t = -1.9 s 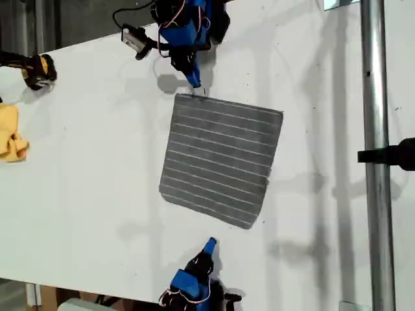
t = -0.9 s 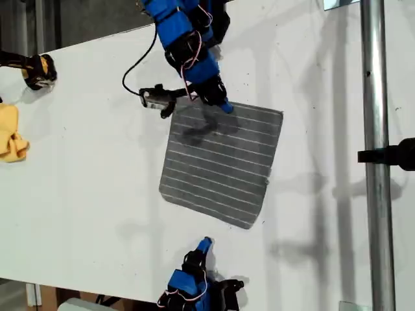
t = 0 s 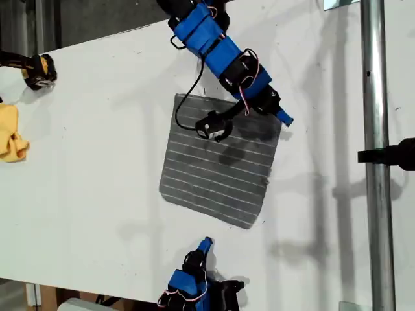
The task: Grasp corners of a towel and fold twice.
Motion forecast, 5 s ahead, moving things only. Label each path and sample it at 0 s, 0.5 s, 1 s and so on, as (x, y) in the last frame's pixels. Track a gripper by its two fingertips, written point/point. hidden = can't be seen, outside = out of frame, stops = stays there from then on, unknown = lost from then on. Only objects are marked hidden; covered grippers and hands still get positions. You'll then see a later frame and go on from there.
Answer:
gray striped towel: (221, 159) (221, 159) (221, 159) (221, 158) (221, 158) (221, 158) (221, 158) (222, 159) (224, 160) (231, 162) (218, 159)
robot's left gripper: (210, 237)/(210, 237) (211, 237)/(211, 238) (211, 237)/(211, 238) (211, 238)/(211, 238) (225, 225)/(225, 226) (251, 214)/(251, 214) (243, 219)/(235, 229) (249, 214)/(242, 224) (248, 218)/(247, 219) (259, 224)/(258, 225) (227, 215)/(227, 216)
robot's right gripper: (271, 109)/(283, 121) (263, 107)/(275, 124) (266, 110)/(271, 118) (267, 110)/(267, 111) (266, 113)/(266, 113) (266, 113)/(266, 114) (266, 114)/(266, 114) (266, 114)/(266, 114) (262, 111)/(262, 112) (275, 98)/(275, 99) (233, 99)/(234, 100)

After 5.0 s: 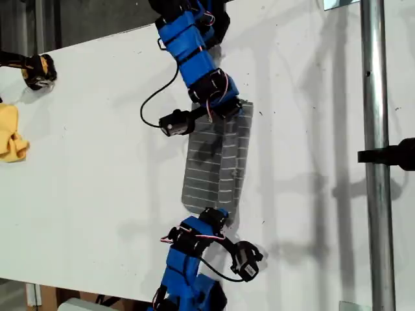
gray striped towel: (218, 159) (203, 158) (202, 157) (203, 157) (205, 158) (208, 159) (208, 159) (208, 159) (208, 159) (208, 159) (208, 155)
robot's left gripper: (227, 215)/(227, 216) (188, 206)/(188, 207) (181, 203)/(180, 204) (200, 204)/(200, 205) (210, 208)/(206, 214) (197, 230)/(192, 243) (205, 238)/(205, 239) (211, 236)/(211, 238) (213, 237)/(214, 239) (215, 238)/(215, 240) (216, 239)/(217, 241)
robot's right gripper: (233, 99)/(234, 100) (188, 101)/(188, 101) (180, 90)/(180, 90) (209, 98)/(209, 98) (213, 96)/(215, 102) (201, 79)/(203, 94) (200, 73)/(198, 80) (214, 67)/(213, 89) (216, 85)/(213, 112) (209, 92)/(208, 117) (208, 106)/(208, 114)

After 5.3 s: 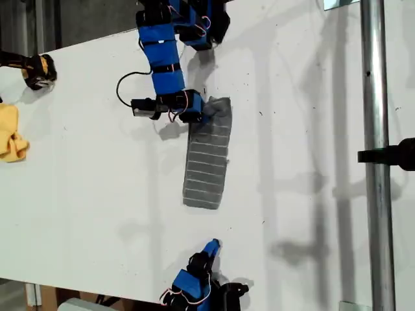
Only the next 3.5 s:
gray striped towel: (207, 154) (206, 149) (204, 145) (202, 141) (201, 142) stops
robot's right gripper: (206, 108)/(206, 109) (197, 73)/(197, 74) (189, 114)/(189, 115) (194, 139)/(194, 142) (169, 141)/(167, 151) (182, 91)/(182, 92) (205, 79)/(205, 82) (211, 78)/(211, 81)

